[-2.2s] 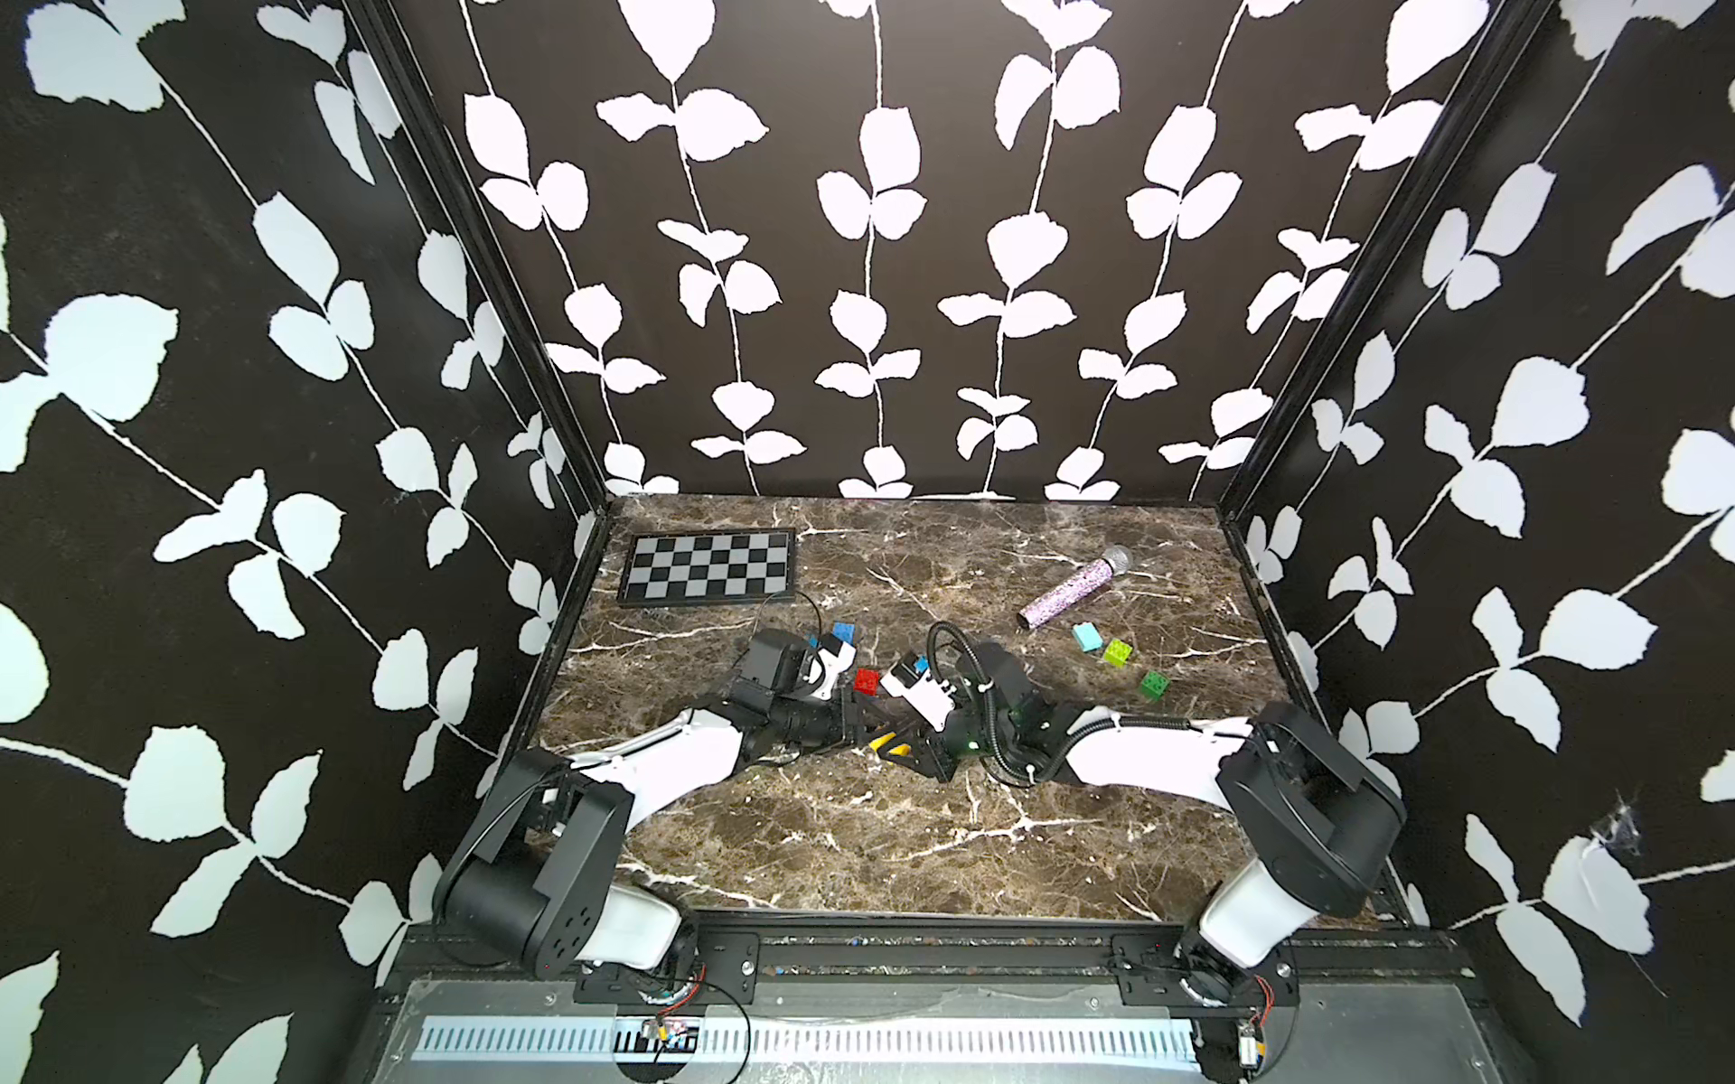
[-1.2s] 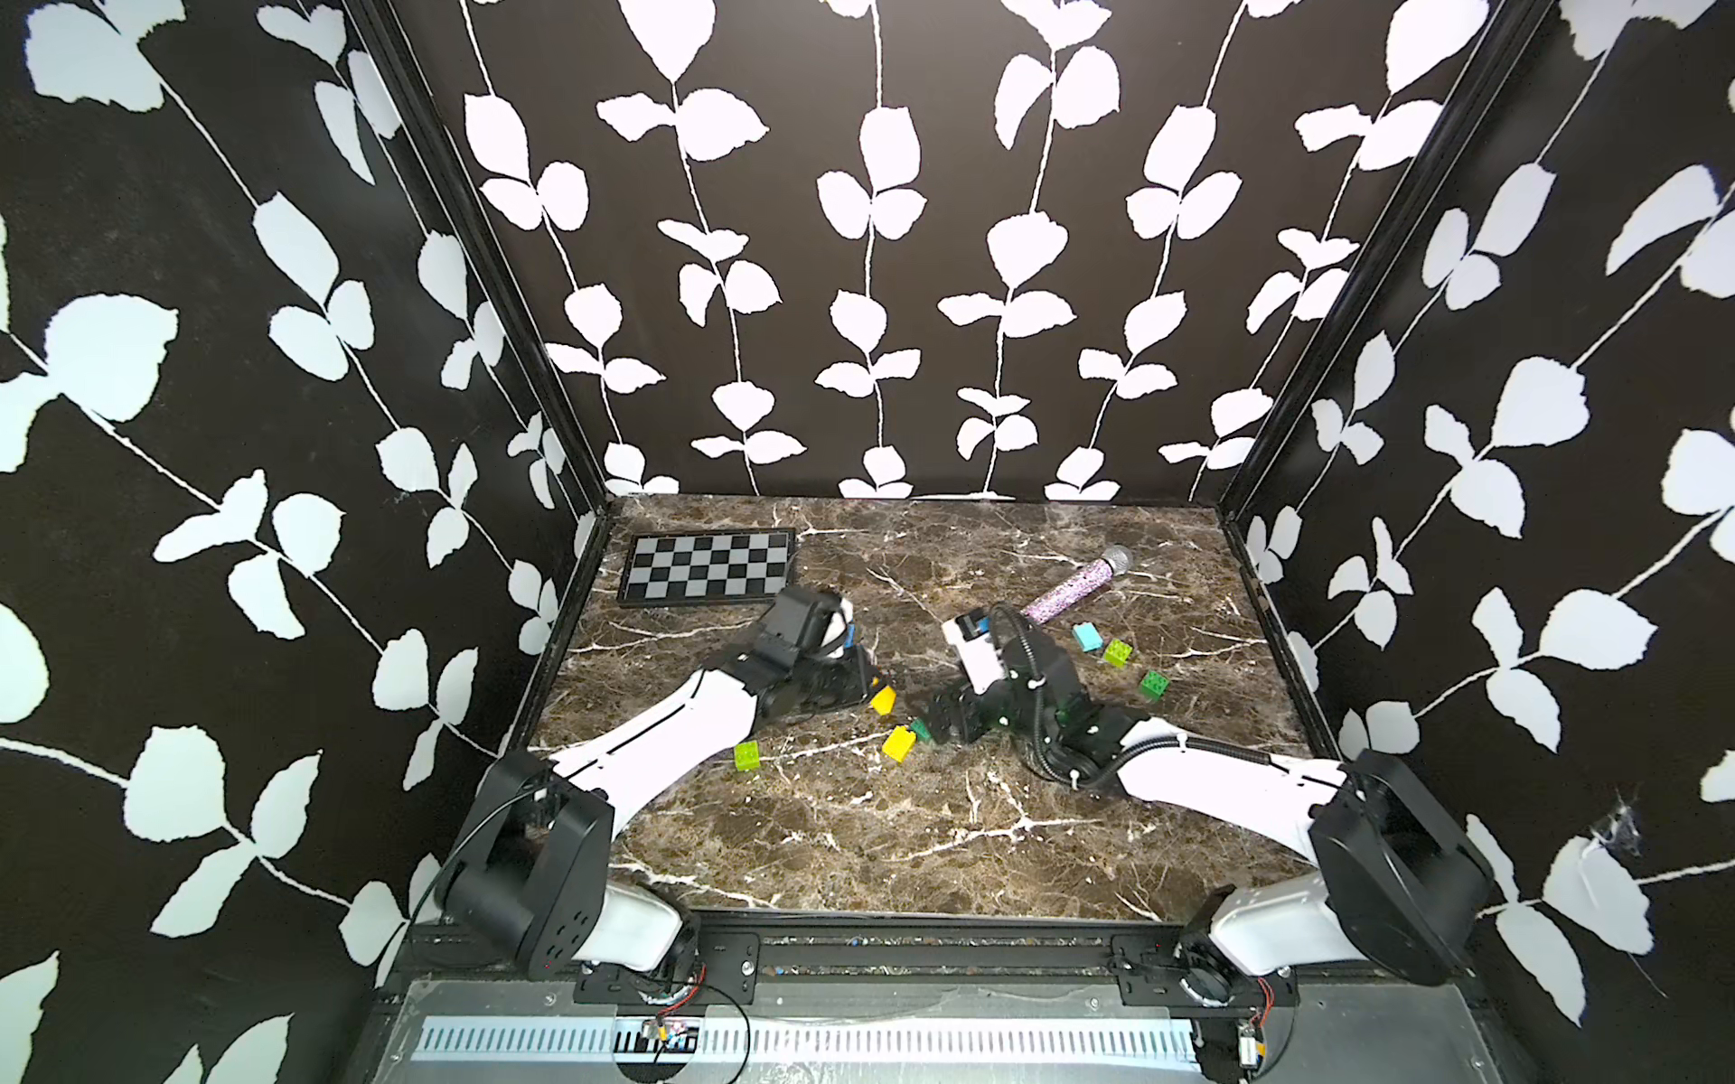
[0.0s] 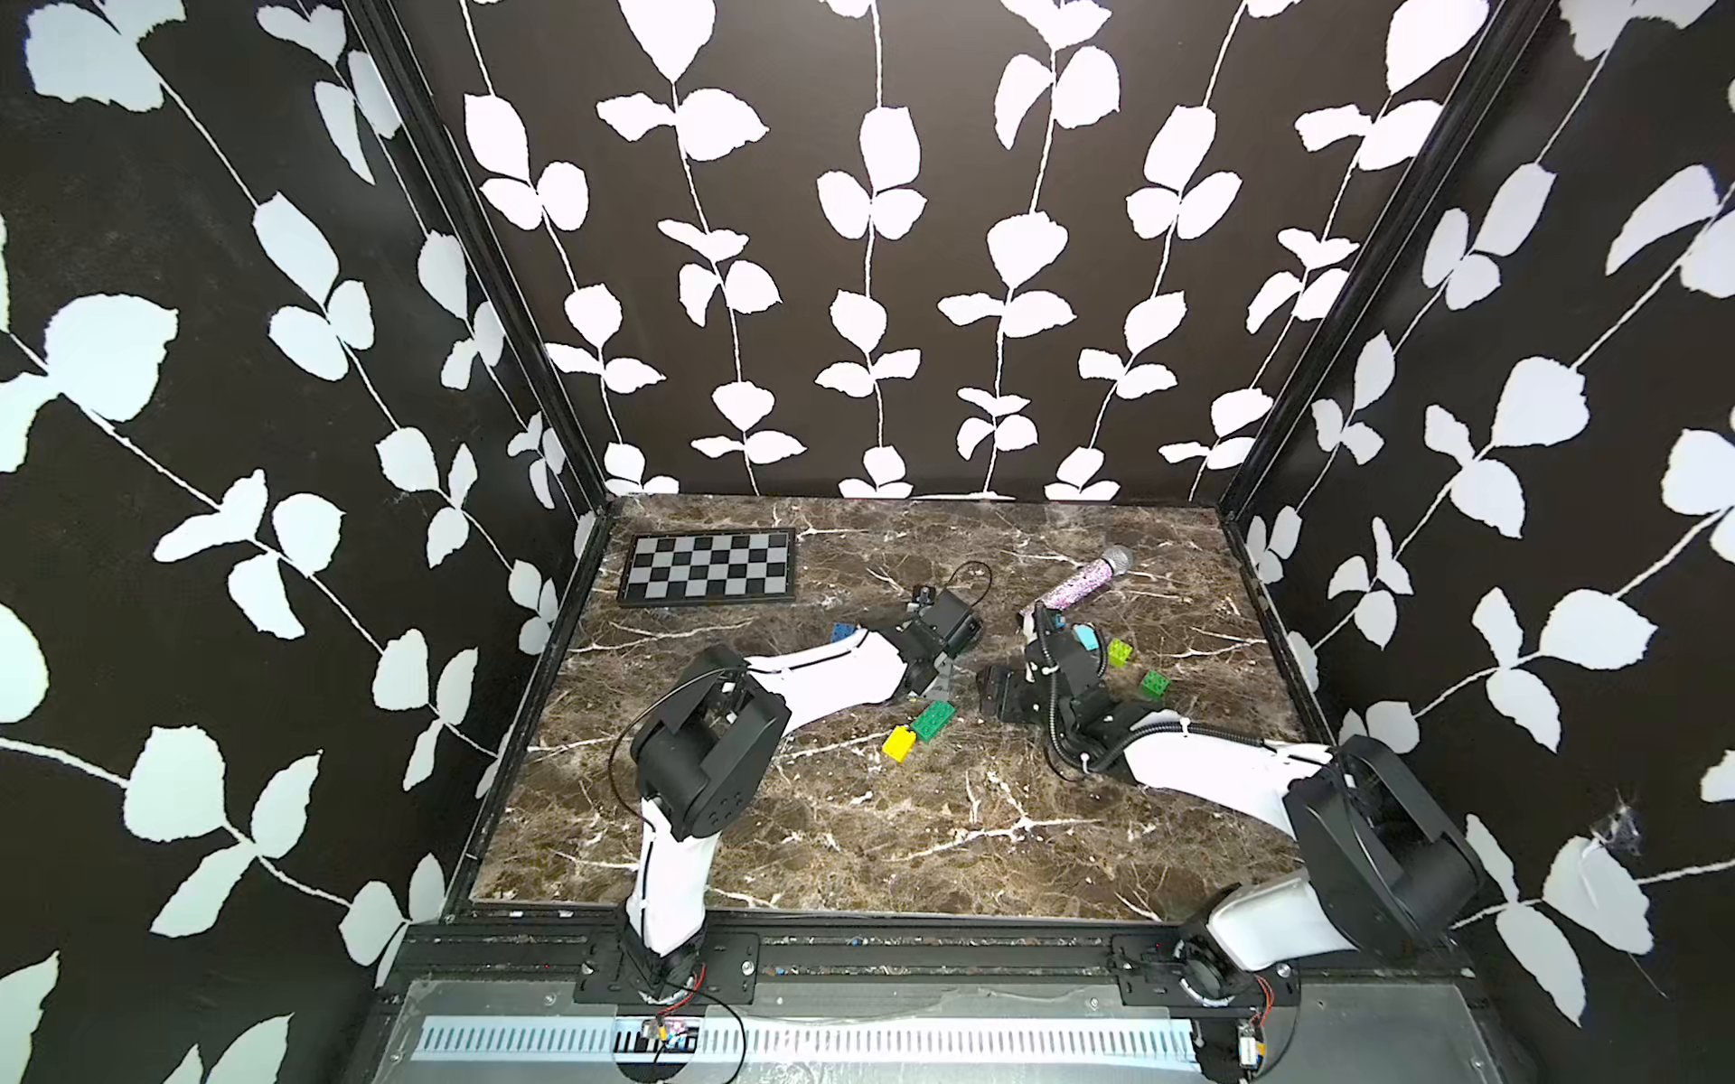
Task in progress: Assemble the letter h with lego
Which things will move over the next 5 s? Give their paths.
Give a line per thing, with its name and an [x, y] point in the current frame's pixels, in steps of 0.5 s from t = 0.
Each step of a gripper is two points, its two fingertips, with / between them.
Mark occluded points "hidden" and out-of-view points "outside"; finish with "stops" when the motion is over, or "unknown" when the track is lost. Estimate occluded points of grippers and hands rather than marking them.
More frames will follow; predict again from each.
yellow square brick: [897, 743] [897, 743] [897, 743] [897, 743] [897, 743] [896, 743] [895, 743] [892, 743] [886, 748] [878, 750] [843, 757]
robot's left gripper: [910, 672]/[918, 673] [912, 677]/[920, 678] [902, 677]/[934, 682] [838, 670]/[904, 672] [777, 724]/[841, 722] [772, 723]/[836, 722] [771, 722]/[836, 721] [769, 721]/[834, 720] [761, 718]/[827, 715] stops
robot's right gripper: [979, 677]/[1032, 683] [979, 679]/[1031, 685] [979, 681]/[1033, 687] [933, 690]/[981, 679] [916, 743]/[961, 708] [921, 744]/[962, 709] [916, 740]/[952, 708] [914, 742]/[943, 717] [925, 760]/[963, 749] [908, 745]/[947, 738] [862, 758]/[902, 754]

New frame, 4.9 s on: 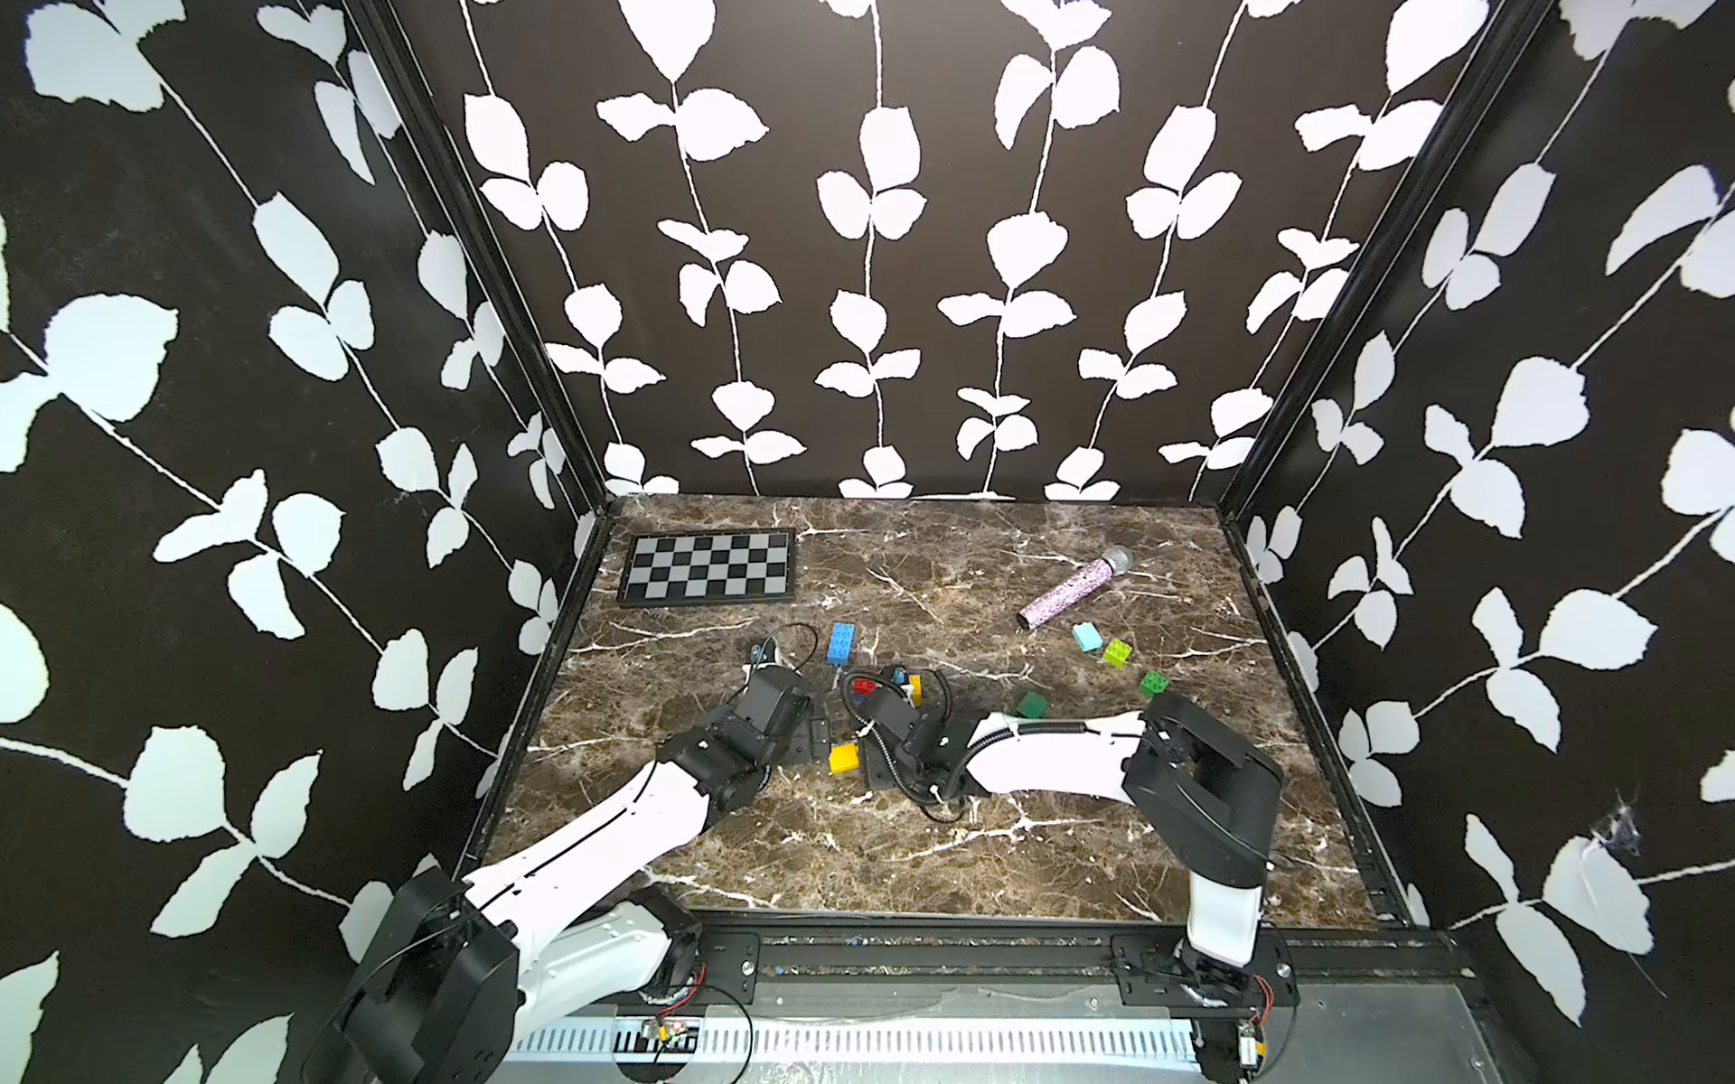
robot's left gripper: [749, 720]/[816, 714] [765, 725]/[829, 722] [807, 724]/[872, 726] [895, 746]/[962, 731] [886, 761]/[947, 743] [876, 767]/[931, 753] [885, 764]/[928, 756] [890, 757]/[932, 753] [875, 652]/[917, 657] [861, 660]/[899, 669] [856, 673]/[895, 681]
robot's right gripper: [864, 758]/[904, 753] [881, 763]/[927, 760] [908, 740]/[972, 740] [1024, 690]/[1078, 702] [1028, 681]/[1081, 693] [1025, 684]/[1078, 695] stops

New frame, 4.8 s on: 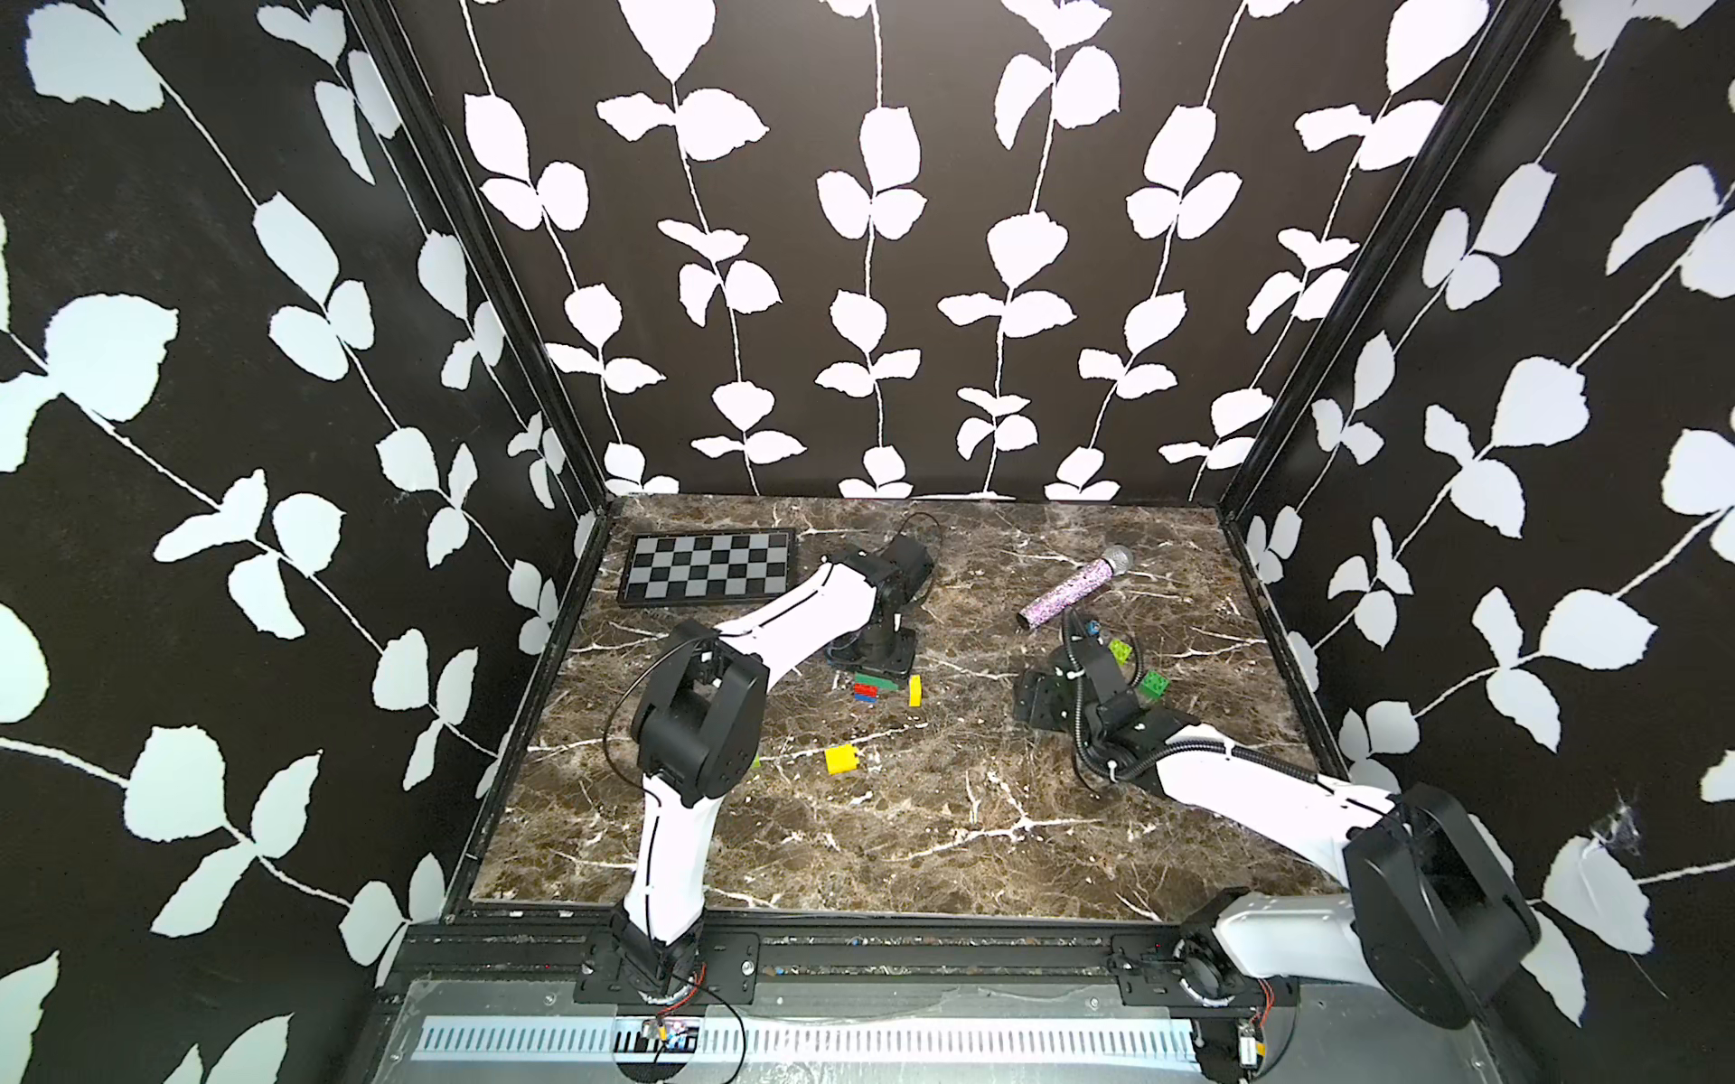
robot's right gripper: [1016, 682]/[1068, 691] [1014, 685]/[1065, 693] [1013, 684]/[1064, 692] [1012, 686]/[1064, 694] [1011, 690]/[1060, 697] [999, 690]/[1046, 697] [988, 691]/[1034, 697] stops

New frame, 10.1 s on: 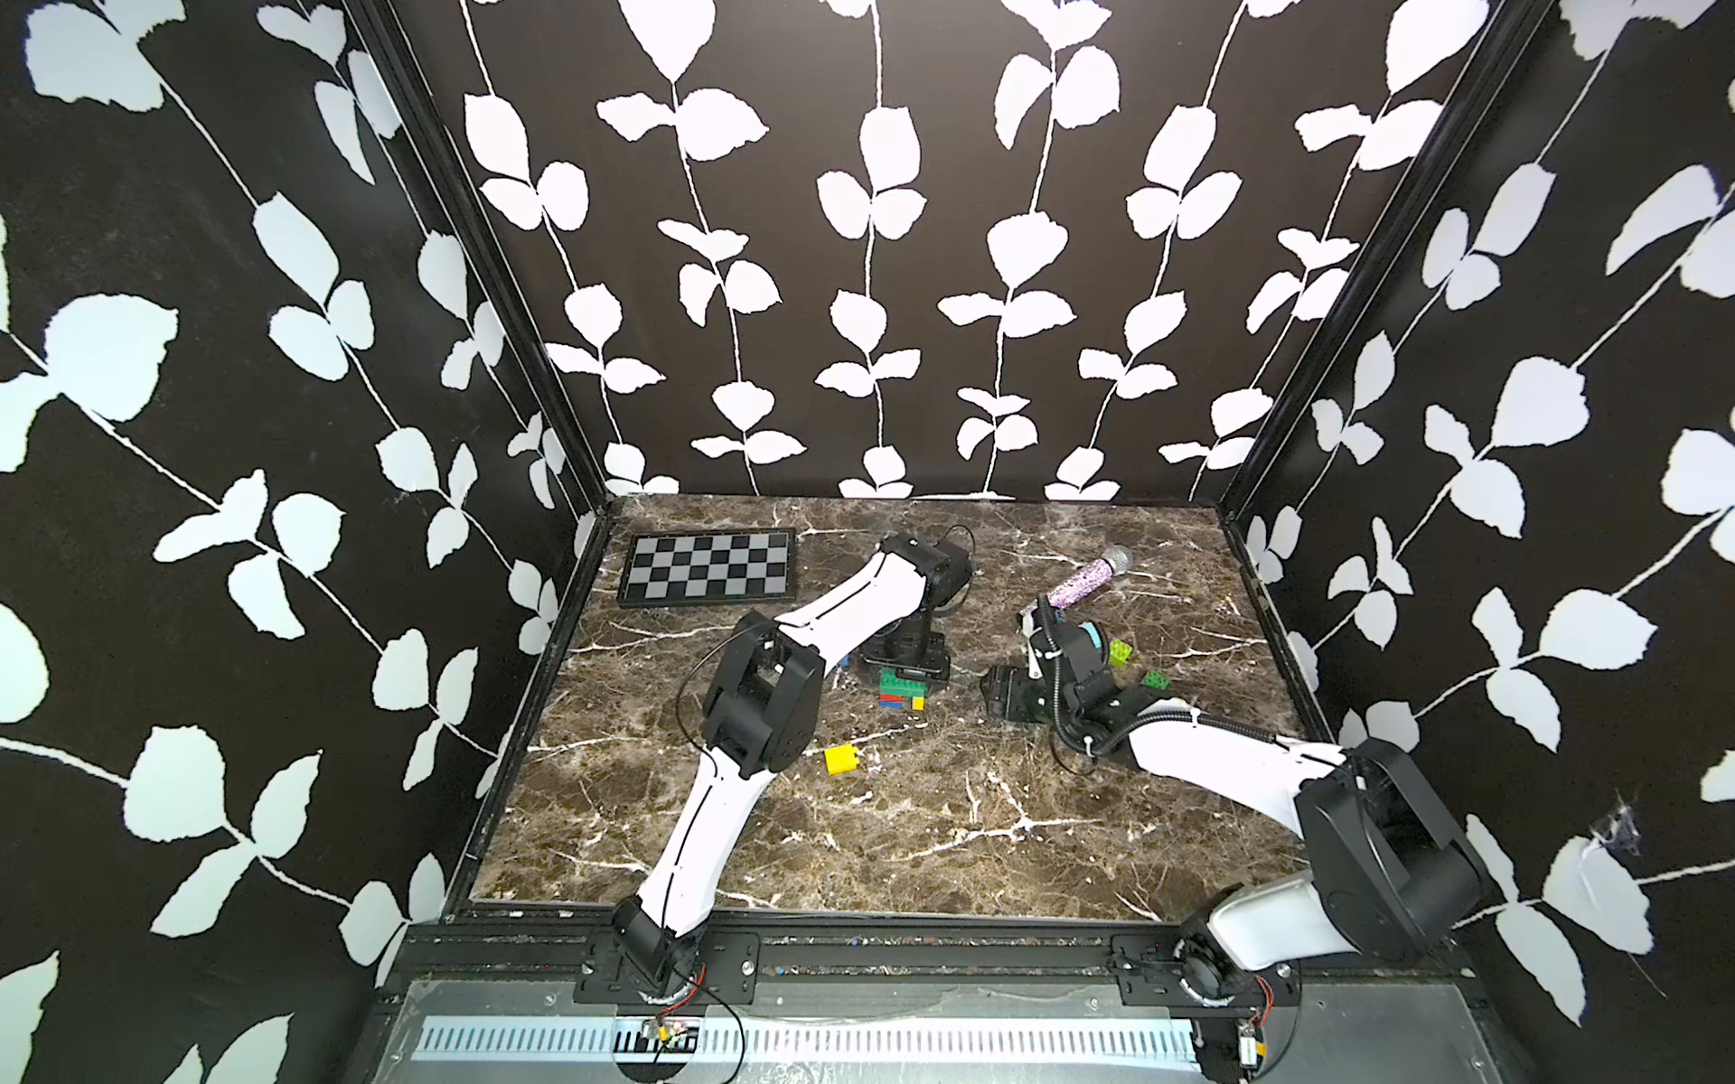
lime green brick: hidden hidden [746, 756] [746, 756] hidden hidden hidden hidden hidden hidden [924, 753]
robot's left gripper: [875, 683]/[926, 691] [875, 657]/[938, 662] [770, 718]/[836, 711] [720, 740]/[785, 724] [734, 764]/[779, 747] [755, 753]/[775, 747] [812, 739]/[831, 737] [899, 764]/[918, 763] [909, 757]/[941, 755] [897, 751]/[959, 752] [814, 684]/[879, 681]
robot's right gripper: [982, 684]/[1028, 689] [982, 681]/[1033, 686] [961, 694]/[1009, 689] [953, 685]/[1002, 675] [1071, 659]/[1121, 677] [1113, 644]/[1155, 665] [1108, 630]/[1146, 648] [1108, 640]/[1142, 654] [1107, 644]/[1138, 656] [1112, 651]/[1129, 658] [1064, 664]/[1083, 667]

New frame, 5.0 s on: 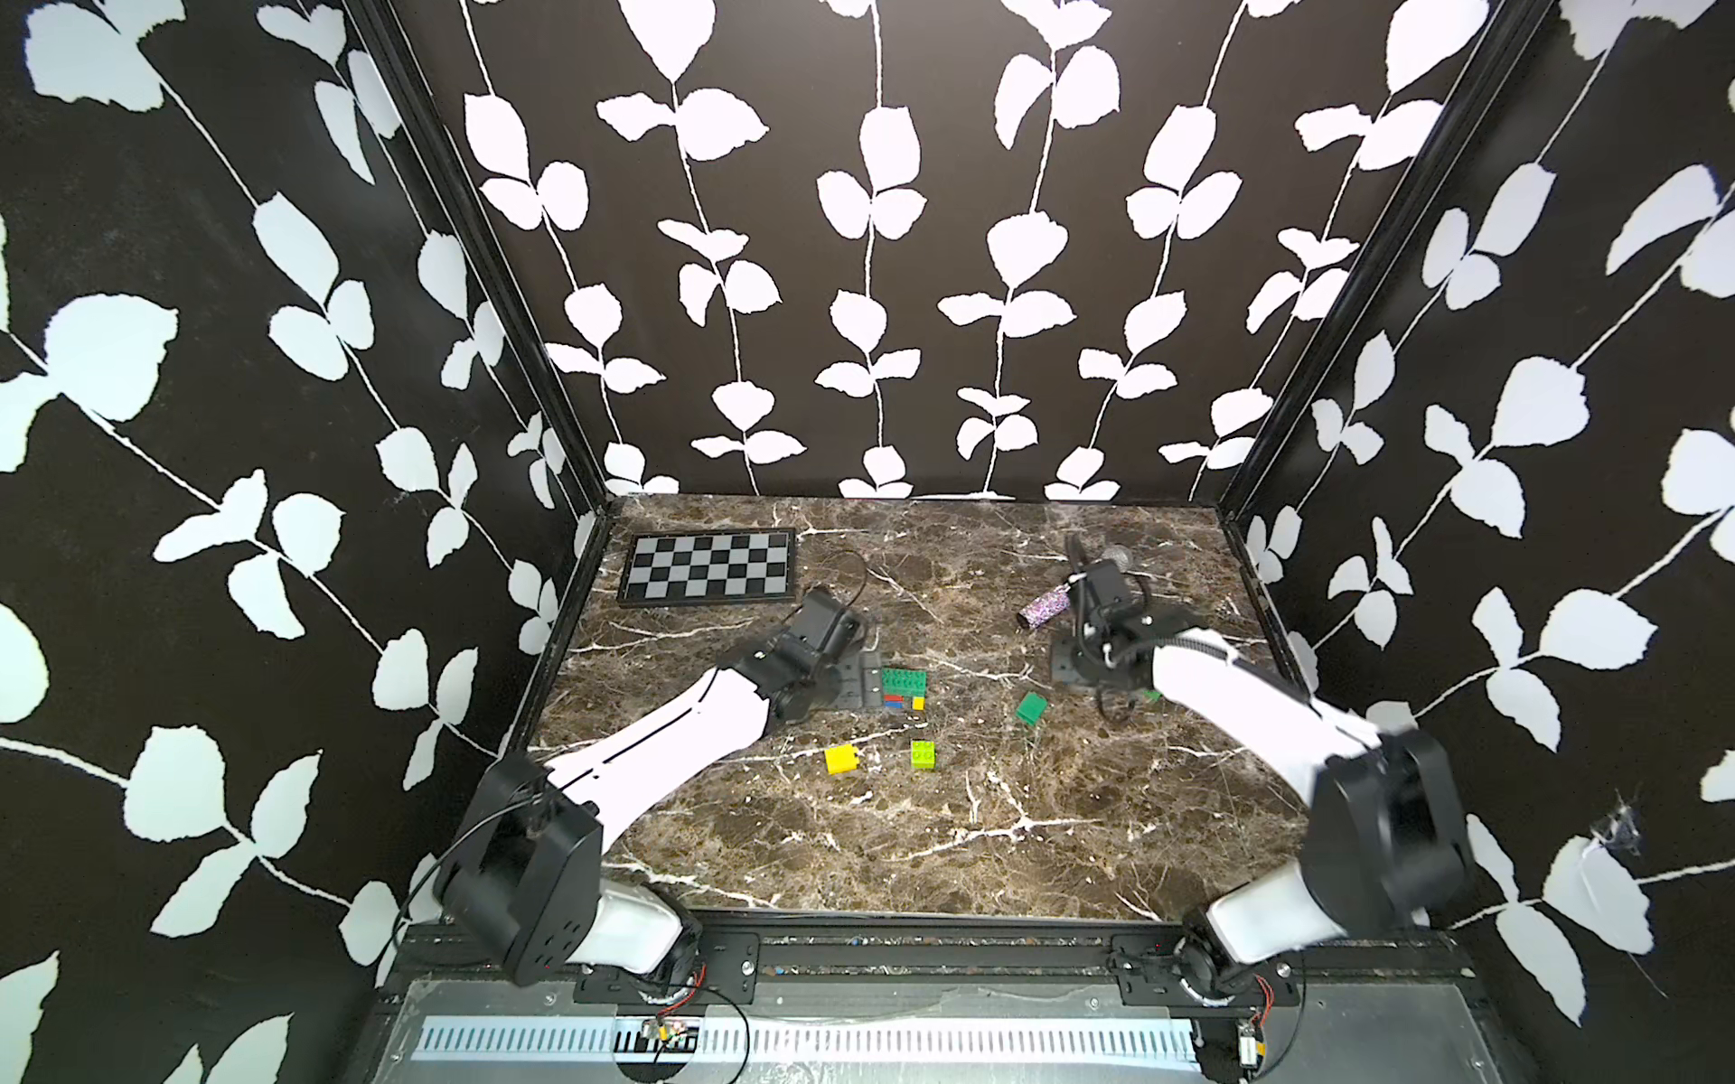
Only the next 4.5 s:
robot's left gripper: [814, 684]/[879, 681] [766, 710]/[830, 693] [759, 723]/[820, 698] stops
robot's right gripper: [1064, 664]/[1083, 667] [912, 755]/[932, 752] [893, 750]/[913, 748] [907, 749]/[926, 747] stops

